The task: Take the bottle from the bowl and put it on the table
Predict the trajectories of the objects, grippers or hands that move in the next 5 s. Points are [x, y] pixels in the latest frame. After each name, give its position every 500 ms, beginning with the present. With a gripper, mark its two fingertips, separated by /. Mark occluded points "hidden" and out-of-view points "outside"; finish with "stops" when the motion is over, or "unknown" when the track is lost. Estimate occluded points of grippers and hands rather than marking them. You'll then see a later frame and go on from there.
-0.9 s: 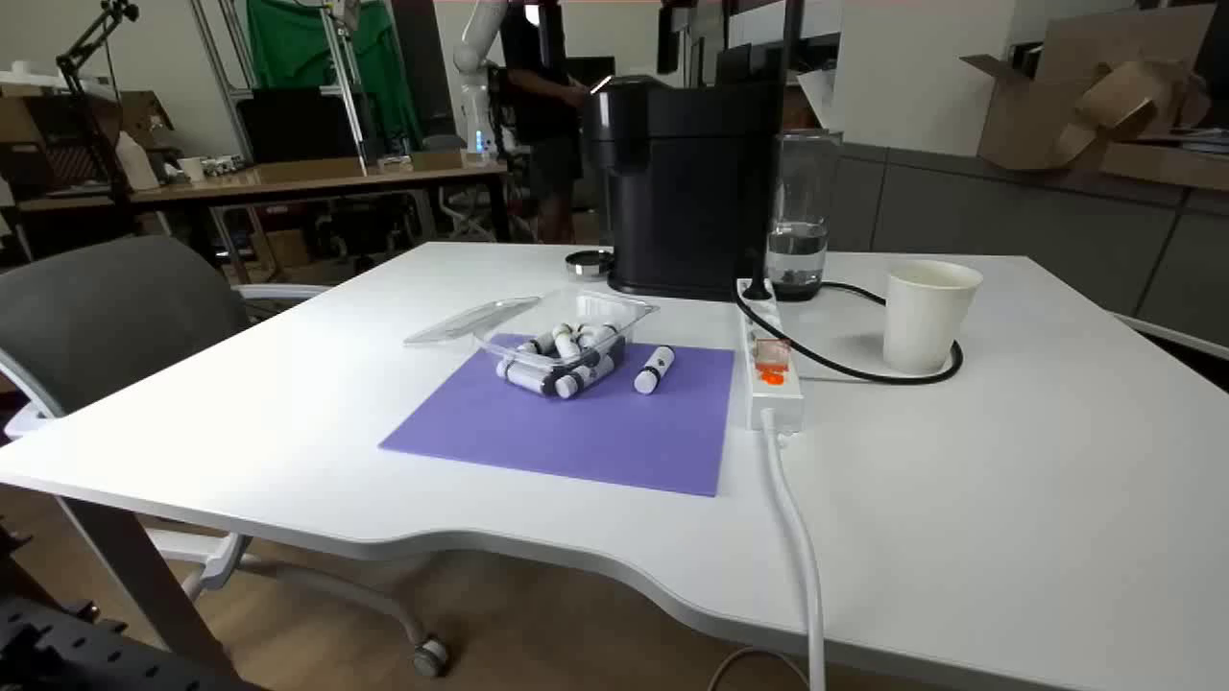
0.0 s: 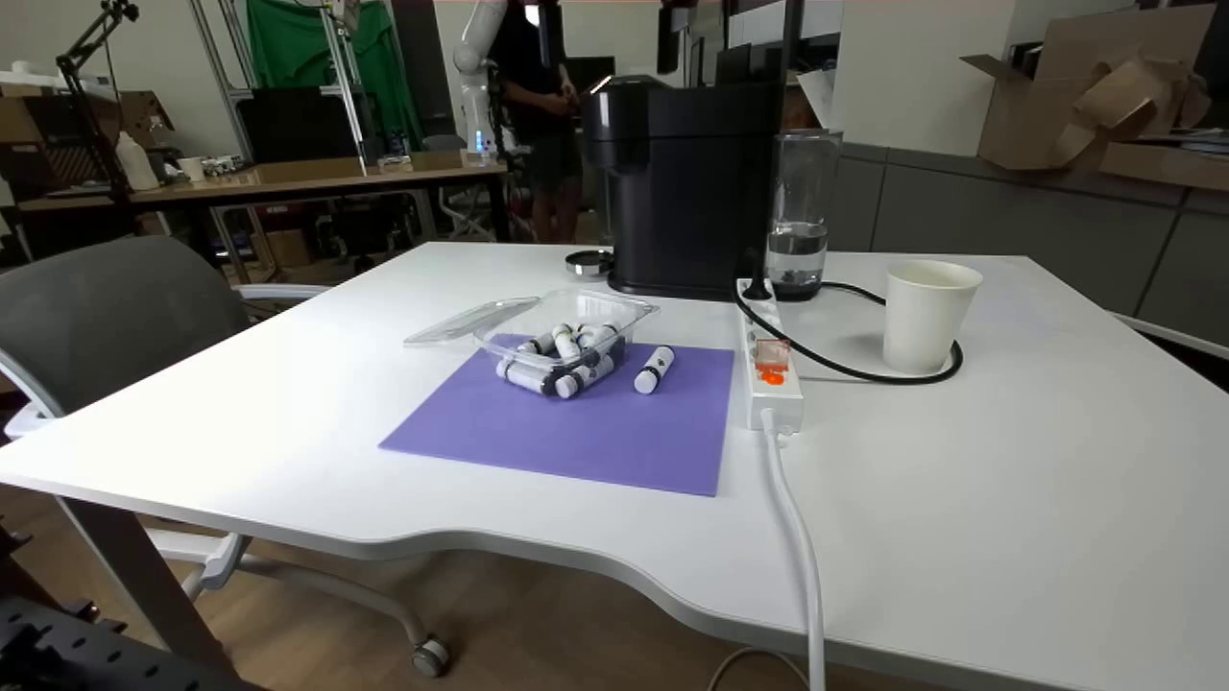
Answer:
small white bottle with dark cap: [566, 344] [566, 344] [566, 344] [566, 344] [566, 344] [566, 344] [567, 344] [568, 345] [568, 295] [580, 241] [606, 278]
gripper: [666, 71]/[561, 66] [626, 155]/[528, 151] [600, 242]/[516, 243] [606, 251]/[524, 258] [595, 285]/[525, 305] [591, 315]/[526, 337] [583, 335]/[544, 347] [577, 337]/[558, 342] [576, 281]/[556, 285] [598, 223]/[573, 225] [630, 266]/[603, 266]

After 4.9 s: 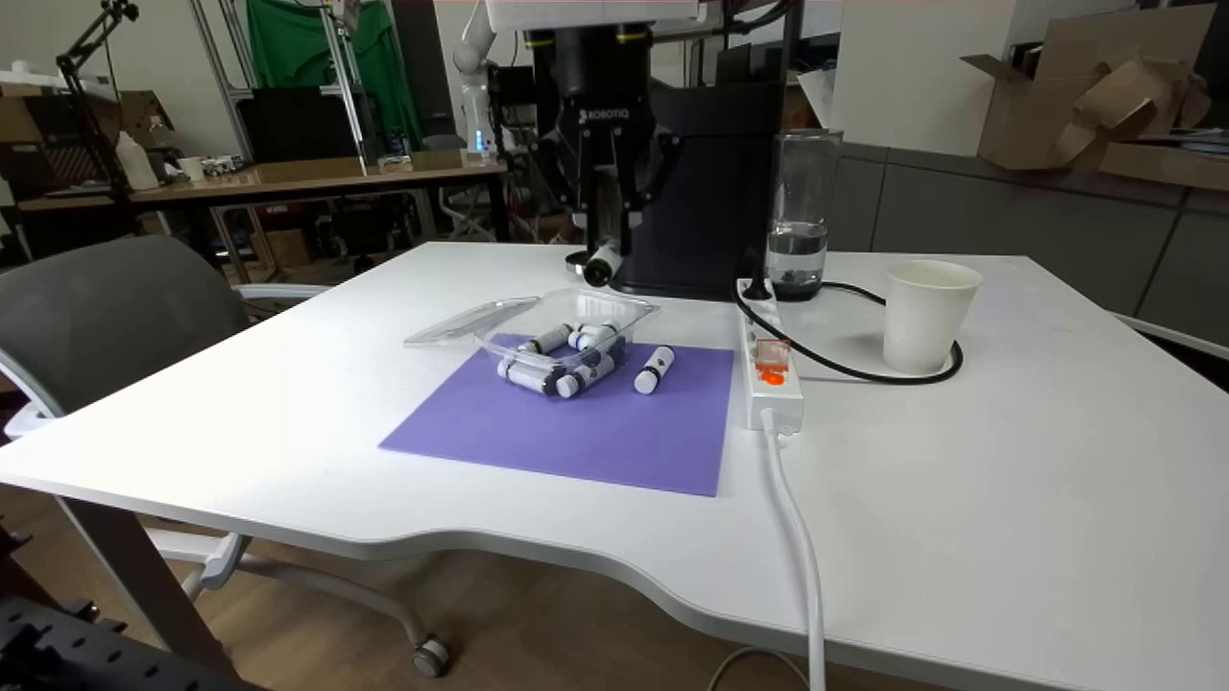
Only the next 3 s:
small white bottle with dark cap: [603, 265] [623, 366] [624, 391] [624, 412] [623, 424] stops
gripper: [626, 256]/[599, 256] [647, 350]/[619, 349] [650, 411]/[623, 408] [647, 418]/[622, 415] [656, 390]/[599, 381] [662, 301]/[573, 291] [637, 235]/[543, 226]

